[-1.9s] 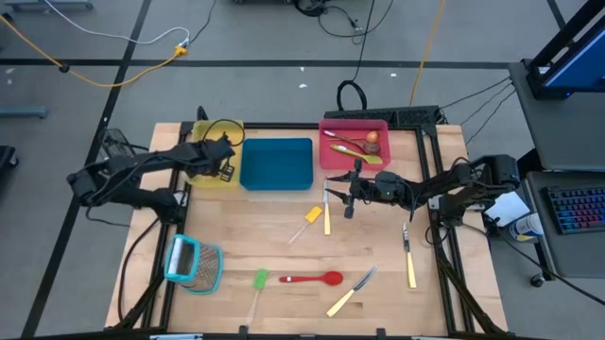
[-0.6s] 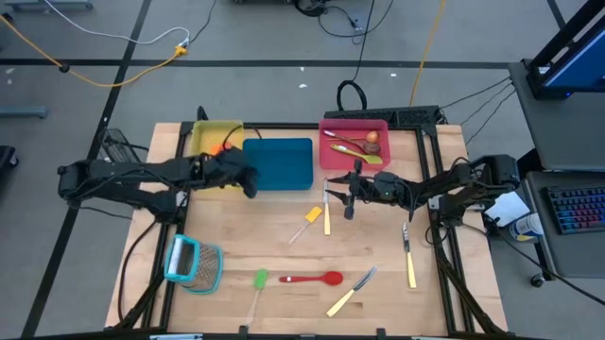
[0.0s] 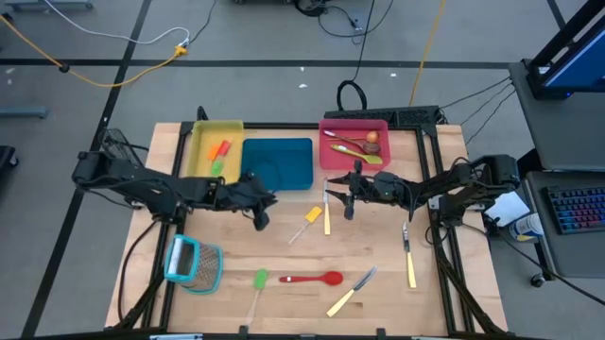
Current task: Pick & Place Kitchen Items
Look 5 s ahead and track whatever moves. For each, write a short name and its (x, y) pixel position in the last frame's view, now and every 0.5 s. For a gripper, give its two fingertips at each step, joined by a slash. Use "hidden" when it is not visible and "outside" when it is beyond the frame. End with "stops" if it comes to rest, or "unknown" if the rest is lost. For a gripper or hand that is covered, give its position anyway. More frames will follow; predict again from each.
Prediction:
yellow silicone brush: (305, 225) (305, 225) (305, 225) (305, 225) (303, 223) (301, 221) (299, 219) (296, 218) (293, 217) stops
robot's left gripper: (276, 197)/(277, 201) (282, 209)/(283, 212) (282, 219)/(282, 223) (281, 222)/(281, 226) (281, 224)/(281, 227) (281, 223)/(281, 227) (284, 220)/(285, 224) (288, 217)/(289, 227) (289, 212)/(291, 223) (289, 216)/(289, 221) (289, 217)/(289, 218)
robot's right gripper: (325, 190)/(327, 181) (325, 190)/(327, 182) (320, 208)/(319, 200) (308, 223)/(306, 212) (311, 221)/(309, 209) (314, 218)/(313, 211) (309, 216)/(308, 211) (306, 217)/(305, 212) (303, 216)/(302, 211) stops

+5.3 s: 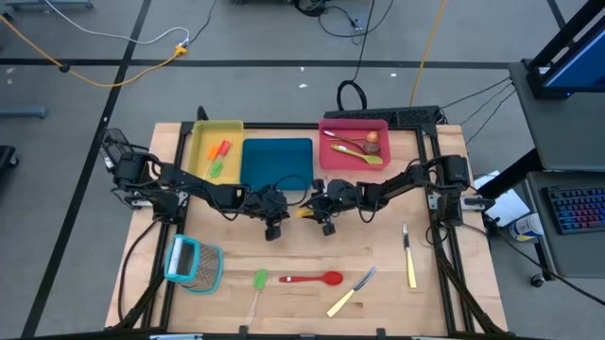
yellow silicone brush: (290, 215) (282, 207) (246, 185) (213, 164) (210, 156) stops
robot's left gripper: (289, 216)/(289, 216) (281, 212)/(281, 213) (246, 174)/(246, 174) (210, 157)/(211, 157) (220, 151)/(221, 152) (214, 157)/(216, 158) (209, 153)/(211, 153) (216, 152)/(218, 152) (248, 158)/(250, 160) (276, 190)/(277, 192) (280, 223)/(281, 225)

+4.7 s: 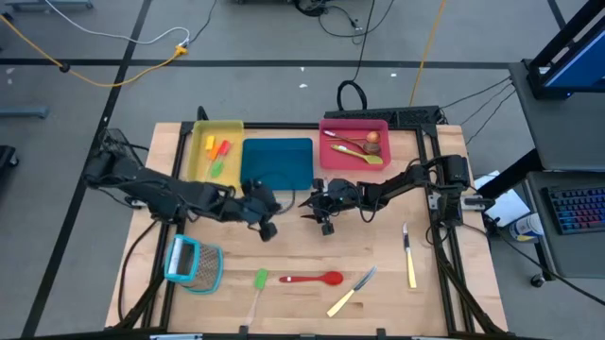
robot's left gripper: (281, 205)/(282, 207) (278, 231)/(279, 235) (278, 250)/(283, 260) (263, 272)/(268, 281) (259, 268)/(265, 277) (259, 270)/(265, 279) (262, 276)/(263, 277) (265, 271)/(265, 271) (267, 247)/(267, 247) (230, 184)/(230, 184) (214, 143)/(214, 143)

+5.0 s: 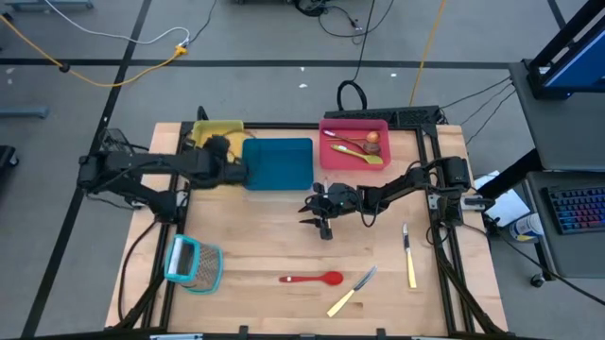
cream-handled knife: (326, 207) (326, 207) (326, 207) (326, 207) (326, 207) (326, 207) (326, 207) (326, 207) (327, 202) (338, 196) (341, 177)
robot's left gripper: (214, 143)/(214, 143) (224, 127)/(224, 127) (229, 138)/(229, 138) (230, 144)/(231, 145) (225, 143)/(227, 145) (224, 135)/(228, 137) (239, 145)/(243, 148) (241, 148)/(244, 150) (241, 149)/(244, 151) (241, 150)/(245, 153) (243, 153)/(246, 156)
robot's right gripper: (299, 221)/(298, 212) (299, 221)/(298, 212) (299, 221)/(298, 212) (302, 225)/(301, 216) (304, 225)/(303, 217) (317, 204)/(320, 195) (330, 195)/(336, 189) (321, 207)/(327, 201) (325, 203)/(330, 199) (339, 195)/(340, 194) (343, 175)/(344, 174)

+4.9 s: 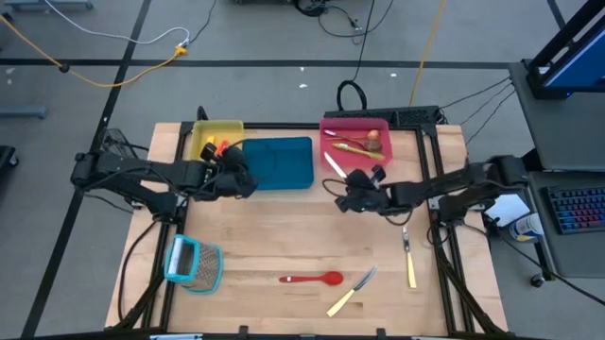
cream-handled knife: (346, 178) (320, 176) (297, 170) (280, 158) (284, 167) (286, 175) stops
robot's left gripper: (242, 152)/(246, 155) (247, 164)/(251, 167) (249, 179)/(252, 182) (250, 183)/(253, 186) (250, 183)/(253, 187) (250, 184)/(253, 187) (250, 185)/(253, 188) (254, 192)/(257, 195) stops
robot's right gripper: (344, 178)/(346, 177) (324, 177)/(325, 175) (301, 171)/(302, 169) (281, 158)/(282, 156) (283, 167)/(284, 165) (282, 170)/(285, 164) (283, 195)/(284, 185) (328, 237)/(328, 226) (346, 265)/(343, 253) (356, 292)/(349, 282) (348, 301)/(341, 292)

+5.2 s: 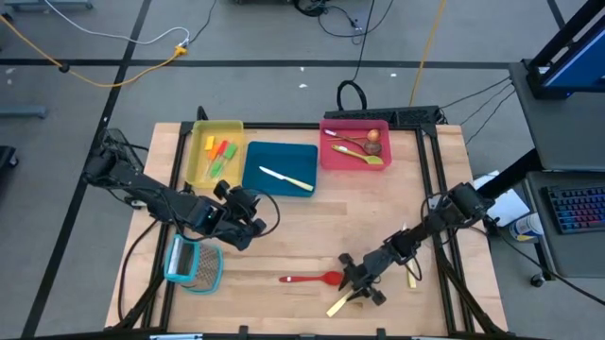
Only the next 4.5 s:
cream-handled knife: (352, 292) (352, 291) (349, 288) (346, 262) (318, 208) (286, 179) (285, 177) (283, 181) stops
robot's right gripper: (347, 304)/(340, 294) (342, 298)/(336, 288) (341, 288)/(339, 286) (339, 271)/(337, 268) (311, 208)/(312, 205) (279, 176)/(280, 174) (275, 170)/(276, 167) (276, 175)/(278, 170) (273, 183)/(275, 173) (293, 203)/(295, 192)

